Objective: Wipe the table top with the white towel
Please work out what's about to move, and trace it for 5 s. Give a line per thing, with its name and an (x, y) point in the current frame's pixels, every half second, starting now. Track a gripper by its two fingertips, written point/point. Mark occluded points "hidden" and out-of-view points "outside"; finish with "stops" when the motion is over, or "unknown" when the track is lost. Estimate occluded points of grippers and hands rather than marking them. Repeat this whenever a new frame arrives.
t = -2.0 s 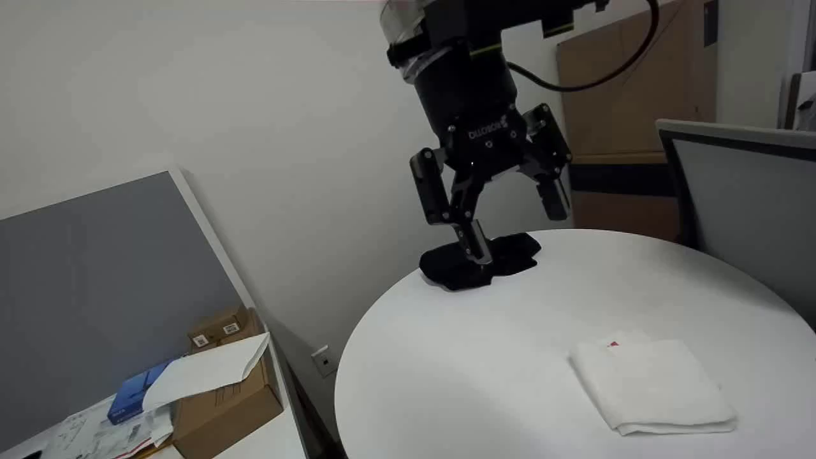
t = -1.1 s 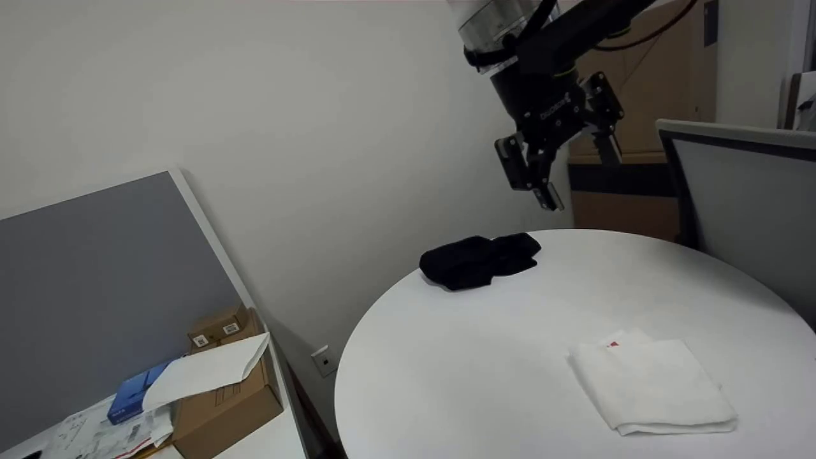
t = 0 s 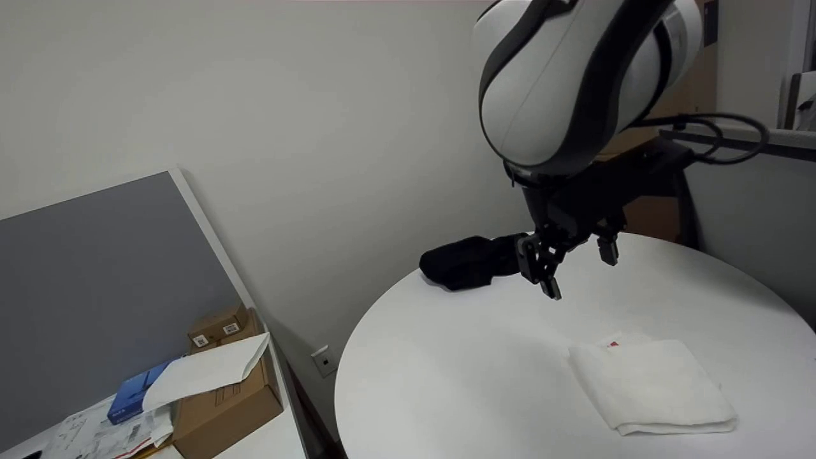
white towel: (651, 384) (651, 384) (651, 384) (651, 384) (651, 384) (651, 384) (651, 384) (654, 385) (634, 398) (569, 424) (573, 389)
gripper: (607, 263)/(557, 295) (588, 309)/(546, 338) (582, 318)/(545, 343) (581, 327)/(544, 352) (616, 342)/(577, 369) (648, 351)/(607, 377) (670, 380)/(633, 404) (663, 390)/(652, 397) (636, 402)/(634, 404) (574, 432)/(572, 434) (578, 396)/(576, 398)

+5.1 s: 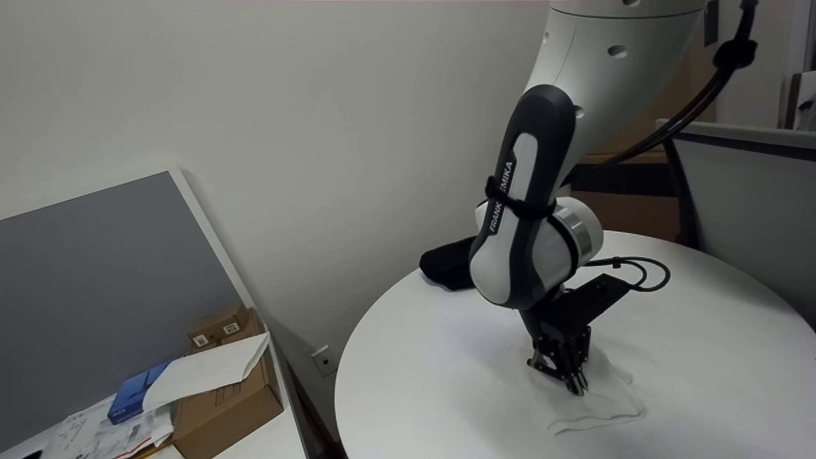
white towel: (574, 384) (646, 356) (686, 409) (618, 435) (595, 406) (629, 412) (664, 418) (626, 434) (588, 425) (602, 374) (659, 352)
gripper: (583, 389)/(581, 391) (650, 361)/(649, 362) (702, 420)/(700, 421) outside (594, 403)/(593, 404) (624, 360)/(622, 361) (672, 401)/(670, 402) outside (587, 443)/(585, 444) (599, 376)/(597, 377) (665, 344)/(663, 344)

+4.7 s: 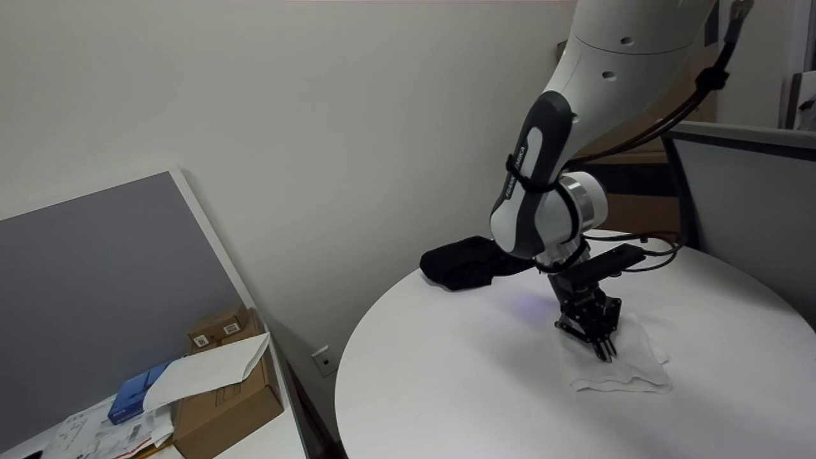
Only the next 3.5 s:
white towel: (612, 353) (682, 351) (634, 380) (577, 412) (564, 389) (573, 375) stops
gripper: (614, 358)/(613, 359) (687, 352)/(685, 353) (679, 435)/(678, 436) (580, 435)/(578, 437) (566, 385)/(565, 387) (581, 365)/(576, 369) (559, 324)/(534, 345) (582, 283)/(534, 319)

